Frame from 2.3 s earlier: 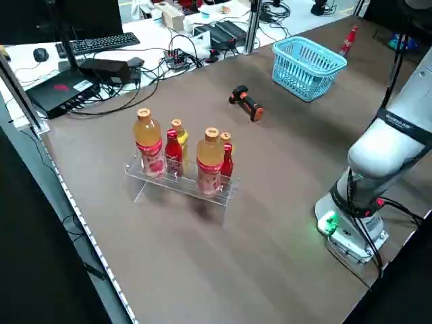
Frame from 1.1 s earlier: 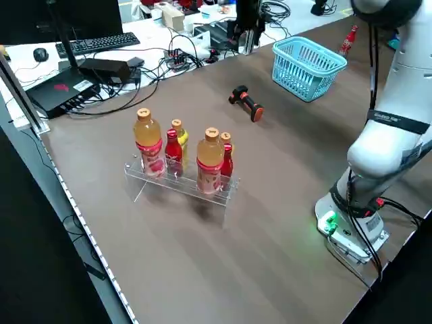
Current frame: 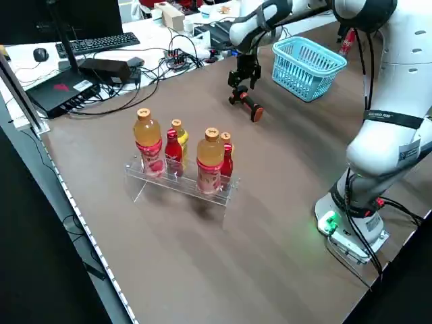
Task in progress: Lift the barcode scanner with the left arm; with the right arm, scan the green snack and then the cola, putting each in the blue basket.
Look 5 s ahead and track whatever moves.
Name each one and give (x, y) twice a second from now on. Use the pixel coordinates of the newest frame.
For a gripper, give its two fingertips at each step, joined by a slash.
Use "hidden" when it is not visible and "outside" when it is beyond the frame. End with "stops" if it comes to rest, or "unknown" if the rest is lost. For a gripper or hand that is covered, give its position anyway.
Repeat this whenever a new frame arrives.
black and orange barcode scanner: (246, 103) (246, 103) (246, 103) (246, 103) (246, 103) (246, 103) (247, 103) (259, 86) (277, 58) (295, 30) (316, 9)
green snack packet: hidden hidden hidden hidden hidden (336, 40) hidden hidden hidden (329, 3) (328, 8)
left gripper: (234, 90)/(252, 88) (235, 96)/(253, 93) (236, 101)/(254, 99) (238, 104)/(253, 100) (239, 106)/(252, 102) (241, 107)/(251, 103) (242, 106)/(252, 102) (253, 89)/(263, 85) (270, 61)/(279, 57) (286, 33)/(296, 29) (307, 12)/(317, 8)
right gripper: (337, 43)/(344, 45) (333, 47)/(341, 50) (329, 52)/(337, 55) (328, 52)/(335, 55) (329, 50)/(335, 53) (335, 38)/(341, 41) (338, 22)/(344, 25) outside outside outside (329, 5)/(335, 8)

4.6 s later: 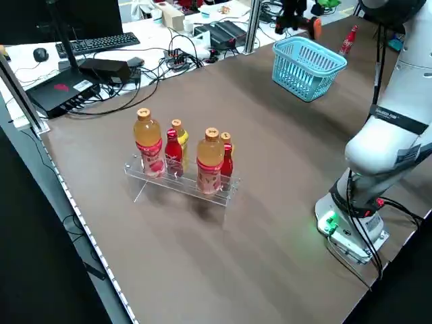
black and orange barcode scanner: (298, 24) (320, 5) (322, 1) hidden hidden hidden hidden (312, 3) stops
green snack packet: (329, 3) (327, 10) (329, 10) (330, 9) (329, 8) (328, 9) (325, 15) (318, 31) (308, 44) hidden hidden
left gripper: (290, 28)/(300, 24) (312, 8)/(322, 4) outside outside outside outside outside (304, 6)/(315, 2) stops
right gripper: outside (329, 5)/(335, 8) (331, 5)/(336, 8) (331, 4)/(337, 7) (331, 4)/(336, 7) (329, 4)/(334, 7) (326, 10)/(332, 13) (320, 26)/(325, 28) (309, 39)/(315, 42) (314, 35)/(321, 38) (325, 24)/(334, 28)

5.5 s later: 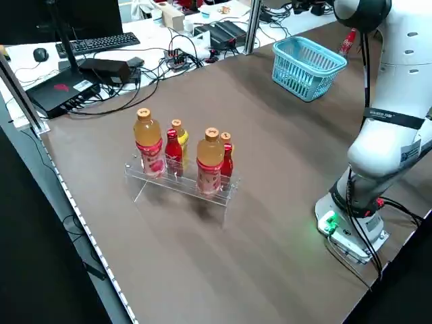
cola bottle with red label: (348, 42) (348, 42) (348, 42) (348, 42) (348, 42) (349, 43) (349, 43) (347, 37) (345, 27) (342, 19) (334, 17)
right gripper: (336, 12)/(348, 18) (347, 19)/(360, 24) (350, 23)/(362, 28) (350, 26)/(361, 31) (350, 28)/(361, 33) (350, 29)/(359, 33) (351, 31)/(358, 34) (350, 24)/(356, 27) (347, 15)/(354, 18) (345, 6)/(352, 9) (338, 5)/(345, 8)

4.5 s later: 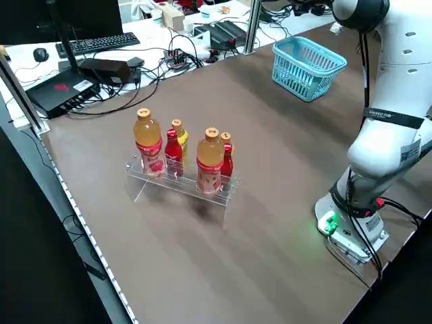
black and orange barcode scanner: (314, 7) (315, 7) (316, 7) (318, 8) (323, 13) (325, 15) (312, 23) (287, 40) (263, 65) (251, 89) (251, 101)
cola bottle with red label: (342, 19) (335, 17) (327, 16) (322, 14) (324, 13) (324, 13) (326, 22) (331, 39) (331, 56) (327, 68) (321, 71)
left gripper: (306, 9)/(317, 5) (307, 9)/(318, 5) (308, 9)/(319, 5) (311, 11)/(321, 7) (316, 17)/(326, 13) (317, 18)/(327, 14) (304, 27)/(314, 23) (280, 43)/(290, 39) (257, 68)/(267, 64) (246, 92)/(256, 88) (244, 101)/(256, 97)
right gripper: (346, 6)/(352, 9) (339, 5)/(345, 8) (331, 4)/(338, 7) (327, 3)/(334, 6) (328, 2)/(335, 4) (329, 1)/(335, 4) (331, 9)/(338, 12) (335, 24)/(342, 27) (335, 41)/(342, 43) (330, 53)/(337, 56) (324, 58)/(331, 61)

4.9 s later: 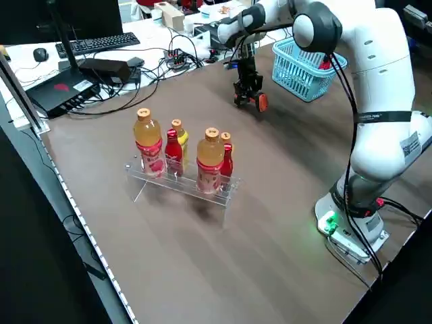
black and orange barcode scanner: (251, 99) (251, 106) stops

